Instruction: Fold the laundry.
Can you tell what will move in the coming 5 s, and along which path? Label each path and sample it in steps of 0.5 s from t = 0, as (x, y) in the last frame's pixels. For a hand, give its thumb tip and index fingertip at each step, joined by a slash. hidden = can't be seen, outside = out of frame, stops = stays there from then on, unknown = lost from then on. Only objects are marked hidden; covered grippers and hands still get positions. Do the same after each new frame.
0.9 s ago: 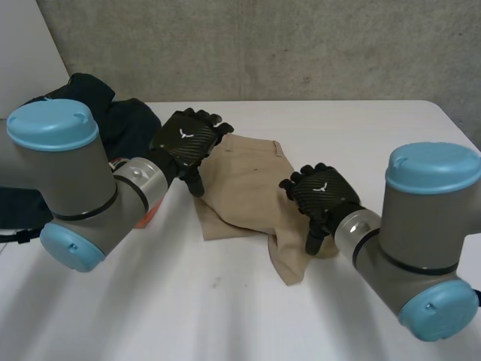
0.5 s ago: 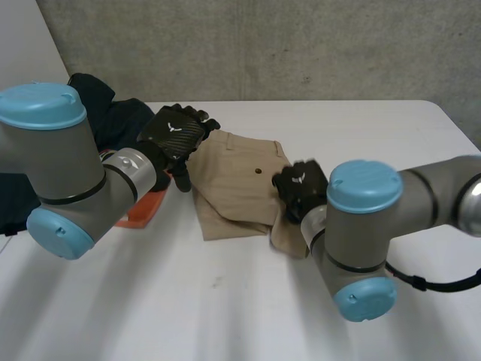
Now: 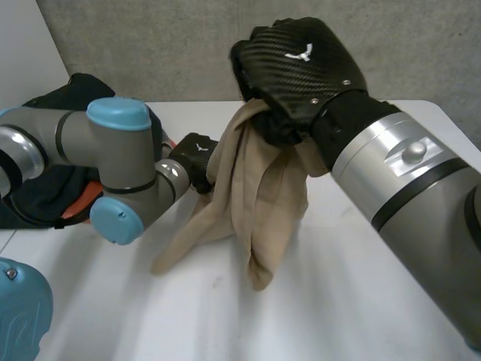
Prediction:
khaki shorts: (247, 192) (269, 207) (263, 220) (267, 219) (265, 180) (265, 188) (265, 209) (259, 170) (253, 127) (257, 62) (265, 172)
left black robot hand: (204, 190)/(219, 167) (222, 178)/(234, 152) (186, 166)/(208, 102) (171, 179)/(187, 141) (260, 144)/(287, 104) (259, 167)/(293, 105) (212, 218)/(233, 176) (181, 146)/(192, 127) (165, 80)/(173, 63) outside (179, 204)/(191, 185)
right black robot hand: (261, 125)/(249, 102) (333, 119)/(324, 98) (325, 139)/(319, 68) (337, 202)/(317, 133) (377, 186)/(364, 114) (395, 200)/(365, 135) (375, 226)/(344, 187) (377, 141)/(360, 118) (366, 79)/(353, 60) outside (341, 220)/(327, 195)

